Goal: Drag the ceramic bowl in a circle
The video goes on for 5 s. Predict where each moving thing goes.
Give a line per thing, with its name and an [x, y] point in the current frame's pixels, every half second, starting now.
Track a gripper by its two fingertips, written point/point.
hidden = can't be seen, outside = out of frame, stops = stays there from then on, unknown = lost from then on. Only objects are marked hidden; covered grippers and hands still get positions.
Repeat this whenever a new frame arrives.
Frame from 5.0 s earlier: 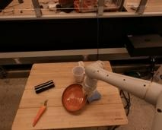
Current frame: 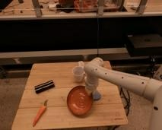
brown ceramic bowl: [80, 101] [75, 101] [69, 106] [63, 108] [60, 104] [62, 99] [68, 99] [74, 100] [69, 108] [62, 112] [55, 103]
robot's right gripper: [90, 94]/[89, 95] [86, 93]/[85, 93] [82, 97]/[81, 97] [72, 101]/[72, 101] [68, 96]/[67, 97] [74, 89]/[73, 90] [88, 87]/[87, 87] [91, 92]/[90, 93] [79, 100]/[78, 101] [69, 102]/[68, 103] [64, 93]/[63, 94]

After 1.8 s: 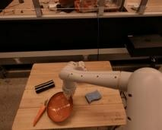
brown ceramic bowl: [60, 107] [59, 99] [66, 99] [72, 100] [74, 103] [63, 113] [58, 109] [57, 99] [63, 92] [75, 93] [74, 101]
orange carrot: [40, 114] [40, 114] [40, 114] [40, 114] [40, 114] [40, 114] [40, 113] [38, 113] stops
robot's right gripper: [69, 98]/[68, 99] [70, 92]/[69, 93] [83, 87]/[82, 87] [92, 89]/[91, 90] [84, 97]/[84, 98] [71, 103]/[71, 104] [66, 97]/[65, 98] [64, 90]/[63, 90] [75, 87]/[74, 87] [87, 88]/[86, 88] [86, 96]/[85, 97]

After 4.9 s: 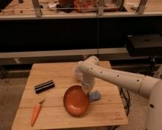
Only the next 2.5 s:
brown ceramic bowl: [76, 101] [66, 103] [56, 105] [57, 101] [67, 94] [76, 93]
robot's right gripper: [87, 93]/[86, 94] [74, 102]/[74, 103] [62, 100]/[61, 101] [64, 90]/[63, 90] [78, 87]/[77, 87] [87, 88]/[86, 88]

